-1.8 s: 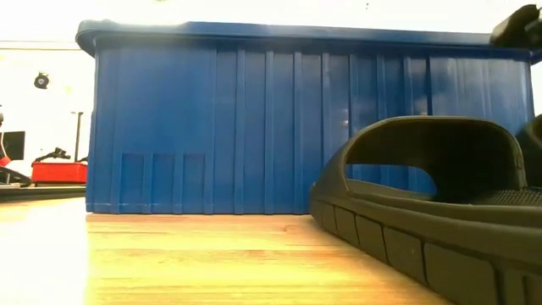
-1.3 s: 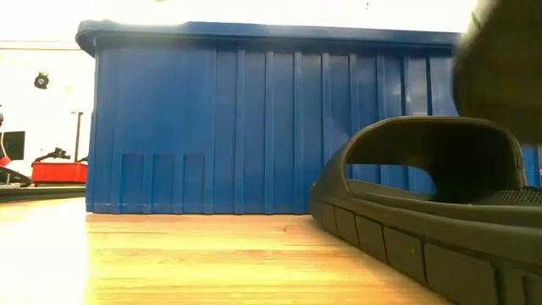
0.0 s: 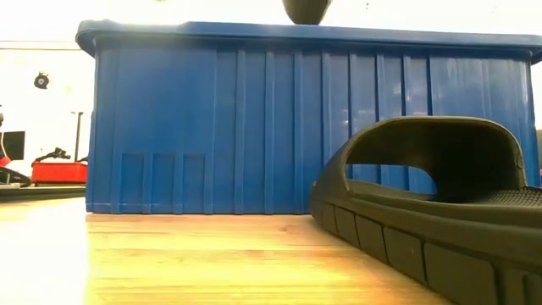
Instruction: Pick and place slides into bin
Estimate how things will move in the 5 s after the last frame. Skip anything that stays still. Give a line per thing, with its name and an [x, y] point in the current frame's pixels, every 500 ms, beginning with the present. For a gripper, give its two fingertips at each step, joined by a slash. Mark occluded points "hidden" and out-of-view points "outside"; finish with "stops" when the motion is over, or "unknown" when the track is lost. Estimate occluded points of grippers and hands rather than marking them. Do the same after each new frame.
black slide sandal: [306, 8] [319, 19] hidden hidden hidden hidden hidden hidden hidden hidden hidden
right gripper: outside outside outside [324, 103]/[335, 103] [327, 119]/[337, 119] [329, 134]/[339, 134] [331, 142]/[343, 142] [328, 144]/[349, 144] [324, 144]/[354, 144] [318, 123]/[353, 123] [313, 87]/[350, 87]

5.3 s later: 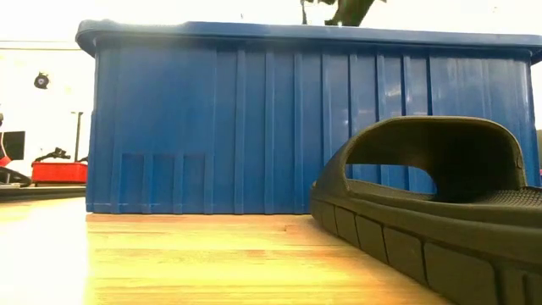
black slide sandal: [442, 210] [442, 210] [442, 210] [442, 210] [442, 210] [438, 210] [434, 210] [452, 135] [359, 35] [329, 16] [319, 19]
right gripper: [309, 66]/[347, 66] outside outside outside [443, 86]/[534, 63] [413, 112]/[468, 106] [384, 138]/[402, 150] [405, 100]/[419, 109] outside outside outside

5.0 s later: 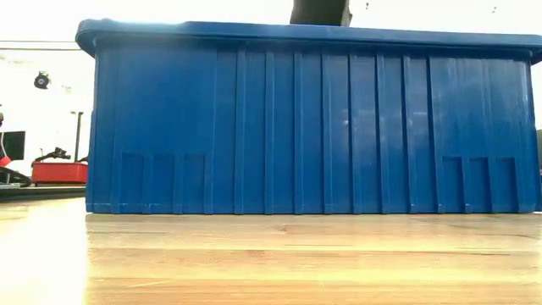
right gripper: outside [329, 73]/[339, 73] [332, 106]/[342, 106] [328, 107]/[346, 107] [324, 109]/[350, 109] [320, 110]/[354, 110] [315, 95]/[350, 95] [309, 80]/[346, 80] [357, 53]/[379, 52] [405, 25]/[412, 23] [432, 8]/[446, 28]

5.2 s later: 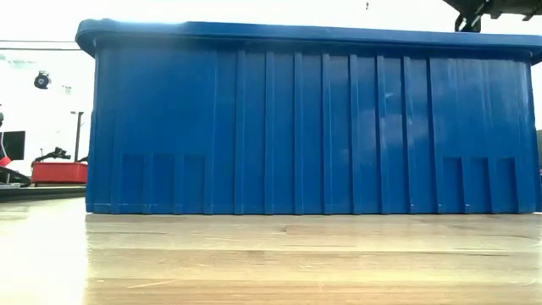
right gripper: [443, 2]/[460, 30] [441, 5]/[459, 31] [438, 10]/[456, 33] [435, 15]/[450, 37] [434, 17]/[449, 39] [433, 18]/[448, 42] [430, 21]/[446, 47] [429, 23]/[445, 50] [428, 24]/[444, 51] [427, 25]/[442, 48] [427, 26]/[440, 45]
left gripper: outside outside outside outside outside [141, 15]/[140, 35] [132, 15]/[134, 51] [125, 15]/[131, 60] [119, 17]/[128, 64] [117, 20]/[127, 64] [118, 23]/[126, 60]

